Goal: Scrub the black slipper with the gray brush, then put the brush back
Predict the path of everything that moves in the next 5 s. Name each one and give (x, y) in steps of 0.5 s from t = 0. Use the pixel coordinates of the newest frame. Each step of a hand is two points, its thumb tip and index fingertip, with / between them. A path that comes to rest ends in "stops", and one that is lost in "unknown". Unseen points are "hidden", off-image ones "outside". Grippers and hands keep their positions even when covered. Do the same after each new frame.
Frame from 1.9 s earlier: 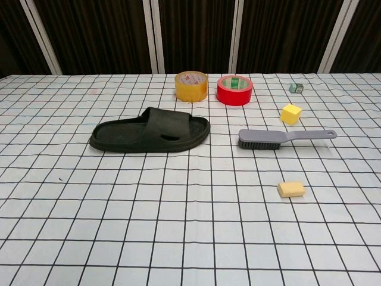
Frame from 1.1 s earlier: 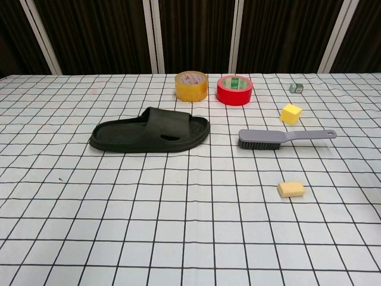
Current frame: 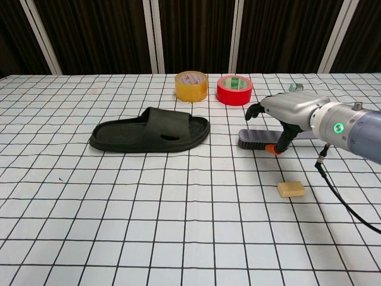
gray brush: (283, 138) (283, 138) (284, 139) (285, 139) (280, 135) (260, 120) (230, 101) (203, 99) (195, 103) (173, 105) (178, 117)
left robot hand: outside outside outside outside outside (0, 155)/(34, 99) (68, 147)/(99, 108) (72, 154)/(99, 120) (77, 161)/(104, 129) (77, 164)/(103, 131) (75, 163)/(100, 130)
right robot hand: (266, 147)/(246, 119) (261, 144)/(248, 125) (263, 144)/(252, 129) (262, 145)/(253, 131) (257, 142)/(249, 126) (237, 126)/(227, 110) (208, 105)/(198, 88) (179, 100)/(172, 84) (172, 104)/(165, 89) (152, 104)/(148, 87) (156, 115)/(152, 99)

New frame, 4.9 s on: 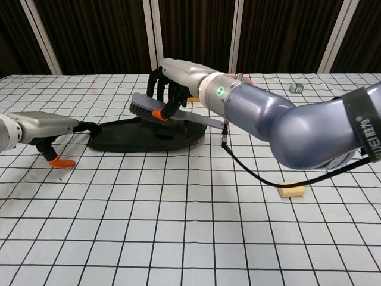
gray brush: (175, 115) (188, 124) (178, 124) (180, 126) (200, 126) (218, 114) (250, 106) (299, 128) (316, 144) stops
left robot hand: (75, 163)/(101, 130) (74, 164)/(99, 130) (73, 163)/(99, 130) (71, 162)/(97, 130) (70, 161)/(96, 129) (71, 163)/(99, 122) (58, 156)/(90, 99) (19, 156)/(55, 86) (2, 164)/(40, 94) (1, 162)/(23, 92) (0, 158)/(2, 86)
right robot hand: (153, 113)/(149, 97) (166, 124)/(161, 108) (156, 126)/(151, 110) (157, 128)/(152, 111) (177, 127)/(172, 111) (195, 117)/(189, 100) (228, 111)/(220, 93) (276, 133)/(268, 116) (296, 149)/(278, 124) (298, 144)/(272, 111) (298, 134)/(268, 97)

